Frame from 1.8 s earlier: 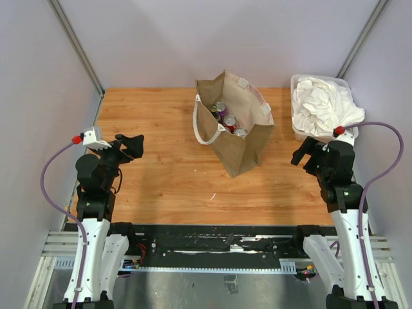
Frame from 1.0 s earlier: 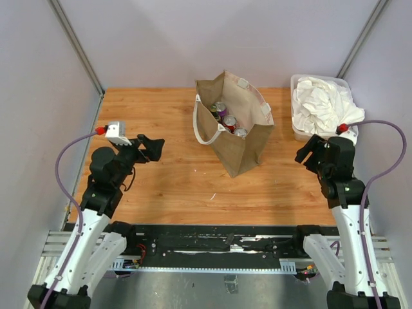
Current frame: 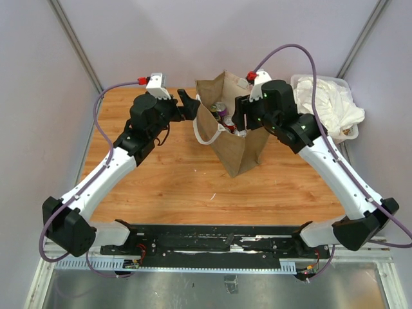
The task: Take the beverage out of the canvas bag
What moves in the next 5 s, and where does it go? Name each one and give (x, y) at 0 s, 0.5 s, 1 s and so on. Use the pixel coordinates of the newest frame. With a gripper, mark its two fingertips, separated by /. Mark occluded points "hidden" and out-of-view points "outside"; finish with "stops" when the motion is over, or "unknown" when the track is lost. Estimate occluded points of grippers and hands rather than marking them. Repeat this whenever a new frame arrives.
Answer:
tan canvas bag: (235, 124) (235, 124) (232, 125) (229, 127) (227, 127) (225, 128) (223, 129) stops
red soda can: (239, 138) hidden hidden hidden (222, 136) stops
robot's left gripper: (177, 101)/(199, 101) (183, 107)/(203, 107) (187, 117)/(206, 116) (188, 123)/(206, 122) (188, 128)/(205, 127) (183, 122)/(203, 123) (184, 119)/(204, 121) (208, 105)/(216, 108) (210, 113)/(223, 117) (208, 104)/(223, 108) (208, 110)/(223, 113)
robot's right gripper: (233, 118)/(248, 113) (226, 130)/(238, 124) (225, 143)/(226, 143) (219, 153)/(219, 153) (222, 156)/(222, 156) (223, 157)/(223, 157) (223, 158)/(223, 158) stops

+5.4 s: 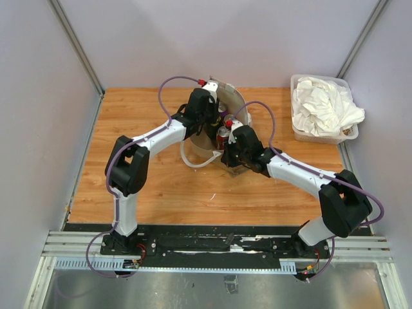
green glass bottle: (213, 123) (213, 120) (201, 94) (173, 94) (162, 116) (171, 128) (176, 136) (179, 136) (179, 136) hidden (179, 136)
robot's left gripper: (212, 112)/(217, 113) (212, 107)/(219, 109) (205, 77)/(213, 79) (150, 63)/(159, 64) (158, 105)/(166, 105) (165, 116)/(172, 116) (173, 122)/(180, 124) (164, 112)/(185, 114) (195, 87)/(218, 99) (209, 109)/(229, 120) (208, 116)/(228, 126)
robot's right gripper: (222, 161)/(222, 161) (222, 161)/(222, 161) (222, 161)/(222, 161) (221, 162)/(222, 162) (221, 162)/(221, 162) (220, 163)/(220, 163) (220, 163)/(221, 163) (219, 164)/(221, 164) (219, 165)/(222, 164) (223, 168)/(229, 166) (224, 168)/(230, 166)

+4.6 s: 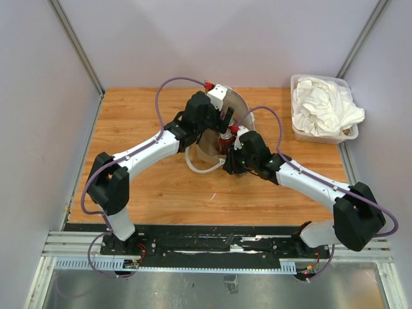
robot's left gripper: (209, 109)/(229, 119) (208, 118)/(228, 128) (213, 125)/(232, 135) (216, 125)/(234, 134) (215, 121)/(232, 130) (212, 125)/(228, 136) (211, 130)/(226, 140) (214, 137)/(229, 147) (216, 135)/(230, 145) stops

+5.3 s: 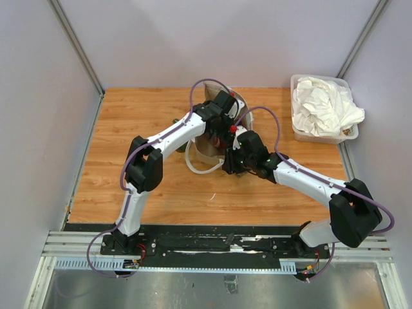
red soda can: (220, 137) (220, 125) (199, 103) (150, 112) (152, 129) (153, 136) (154, 142) (154, 142) (154, 142) (154, 142) hidden
robot's left gripper: (216, 130)/(228, 139) (213, 116)/(227, 125) (194, 92)/(211, 101) (136, 108)/(154, 111) (143, 128)/(159, 128) (144, 135)/(159, 133) (145, 142)/(160, 141) (143, 140)/(163, 138) (157, 96)/(178, 98) (217, 102)/(235, 111) (219, 115)/(237, 123)

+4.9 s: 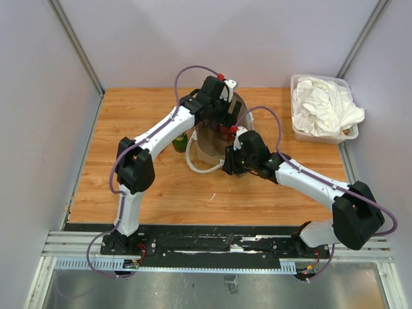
red soda can: (227, 128) (227, 128) (227, 128) (227, 128) (227, 129) (227, 129) (227, 129) (227, 129) (227, 129) (226, 122) (214, 108)
robot's left gripper: (218, 116)/(236, 124) (218, 117)/(236, 125) (217, 114)/(232, 120) (219, 115)/(233, 122) (221, 118)/(234, 128) (224, 118)/(236, 128) (224, 119)/(235, 129) (224, 121)/(235, 130) (224, 121)/(234, 130) (223, 111)/(235, 120) (212, 84)/(227, 93)

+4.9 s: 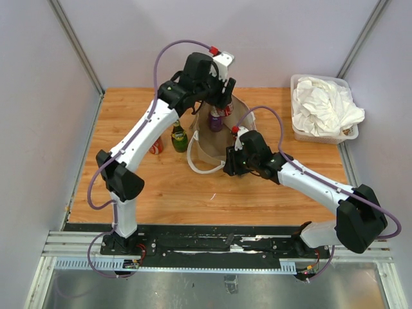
red soda can: (225, 105) (184, 116) (166, 143) (167, 155) (171, 157) stops
robot's left gripper: (217, 91)/(231, 100) (182, 95)/(199, 103) (151, 130)/(168, 134) (158, 149)/(174, 152) (163, 153)/(178, 155) (161, 151)/(180, 154) (166, 117)/(186, 121) (206, 97)/(224, 106) (218, 107)/(233, 118) (213, 109)/(230, 120) (211, 107)/(228, 118)

